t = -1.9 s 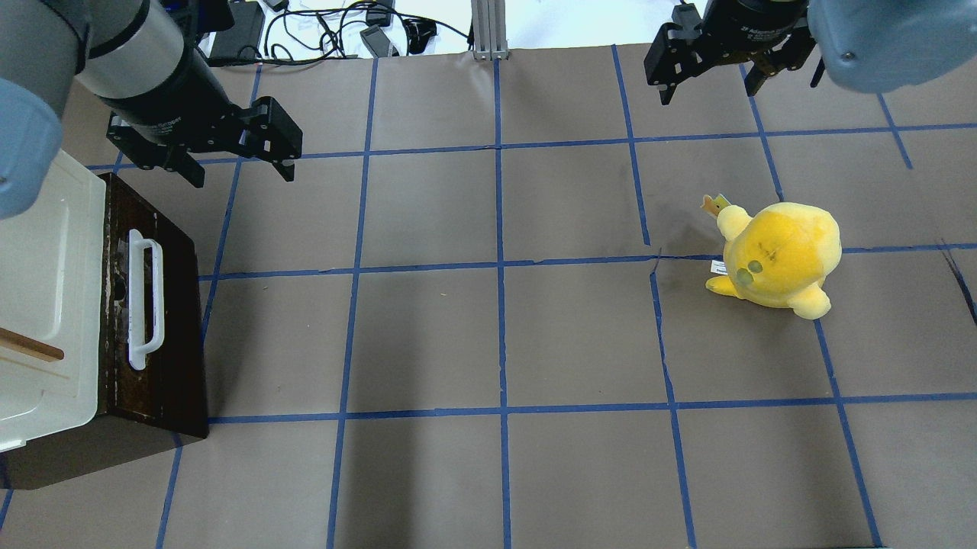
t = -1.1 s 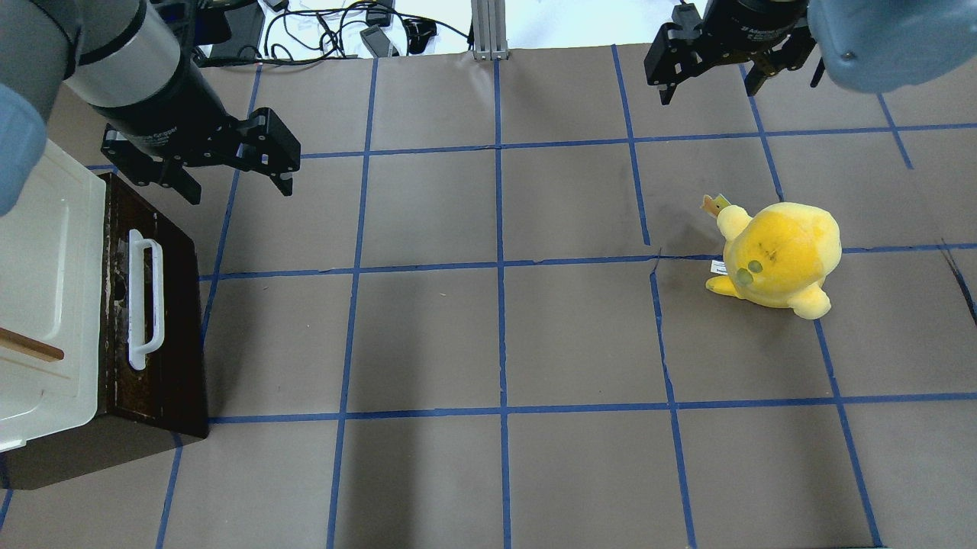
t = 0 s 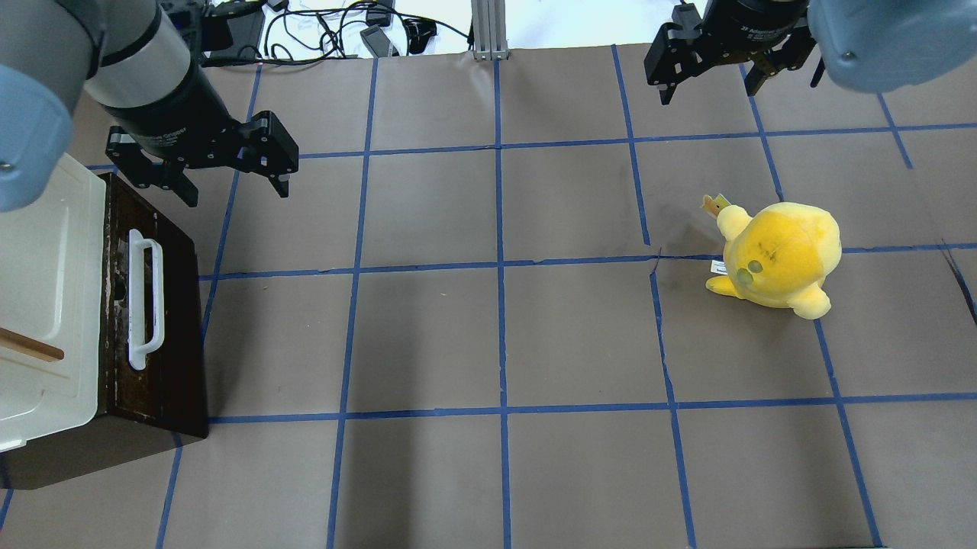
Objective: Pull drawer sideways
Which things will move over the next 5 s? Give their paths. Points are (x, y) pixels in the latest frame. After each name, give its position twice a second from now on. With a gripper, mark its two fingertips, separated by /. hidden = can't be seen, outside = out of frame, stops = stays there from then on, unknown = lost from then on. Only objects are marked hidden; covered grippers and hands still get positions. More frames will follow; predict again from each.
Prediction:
robot's left gripper: (201, 201)/(283, 192) (200, 230)/(275, 229) (202, 261)/(270, 261) (159, 297)/(227, 303) (135, 296)/(196, 316) (144, 286)/(197, 311) (144, 290)/(181, 310) (140, 296)/(168, 312) (134, 298)/(158, 313) (137, 299)/(155, 311) (142, 300)/(156, 308)

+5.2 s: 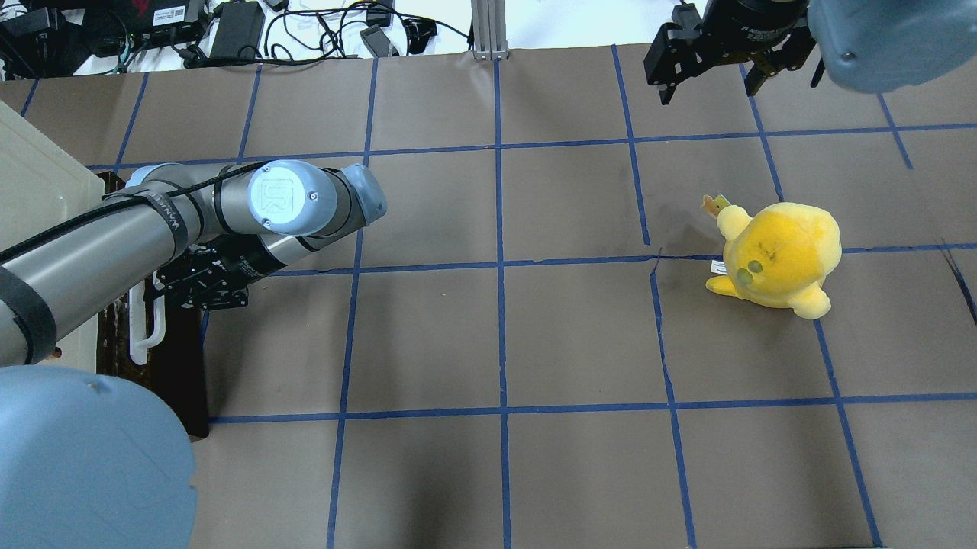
dark wooden drawer with white handle: (122, 296) (128, 295) (134, 295) (141, 294) (150, 294) (159, 294) (166, 296) stops
robot's left gripper: (146, 298)/(160, 307) (155, 296)/(169, 305) (168, 294)/(181, 303) (180, 292)/(193, 302) (194, 286)/(206, 296) (207, 284)/(219, 294) (218, 284)/(230, 293) (229, 289)/(231, 291) (232, 272)/(245, 279) (249, 220)/(320, 234) (226, 195)/(313, 192)

